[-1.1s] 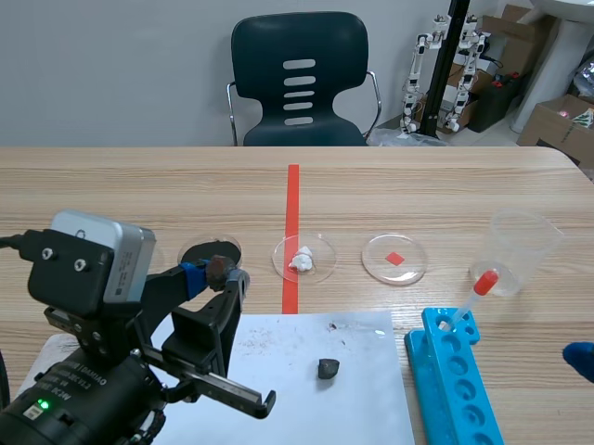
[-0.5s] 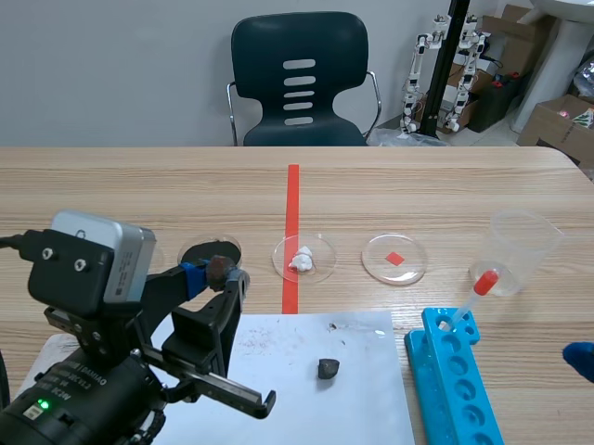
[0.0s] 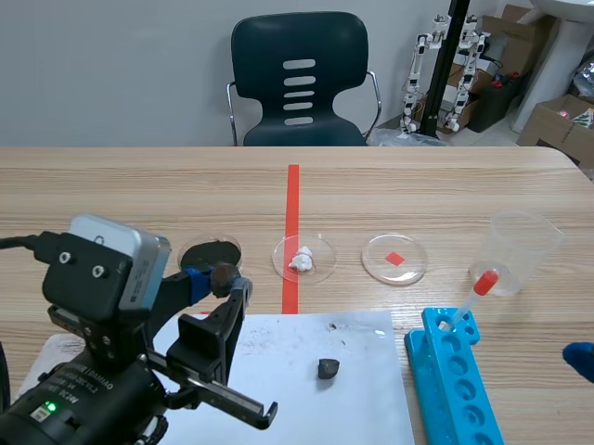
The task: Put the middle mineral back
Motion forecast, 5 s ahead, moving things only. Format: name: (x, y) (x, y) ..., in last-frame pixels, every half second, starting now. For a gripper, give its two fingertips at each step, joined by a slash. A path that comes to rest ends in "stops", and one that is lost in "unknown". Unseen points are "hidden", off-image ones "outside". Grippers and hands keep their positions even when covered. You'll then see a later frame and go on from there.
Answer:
dark reddish-brown mineral: (225, 279) (272, 276) hidden hidden hidden (266, 334) stops
robot's left gripper: (207, 298)/(224, 304) (255, 290)/(270, 293) (250, 331)/(263, 333) (236, 344)/(249, 345) (250, 340)/(263, 341) (247, 338)/(271, 340) (230, 329)/(301, 335) (172, 322)/(248, 320) (71, 327)/(166, 323) (8, 368)/(124, 381) (13, 363)/(127, 377)

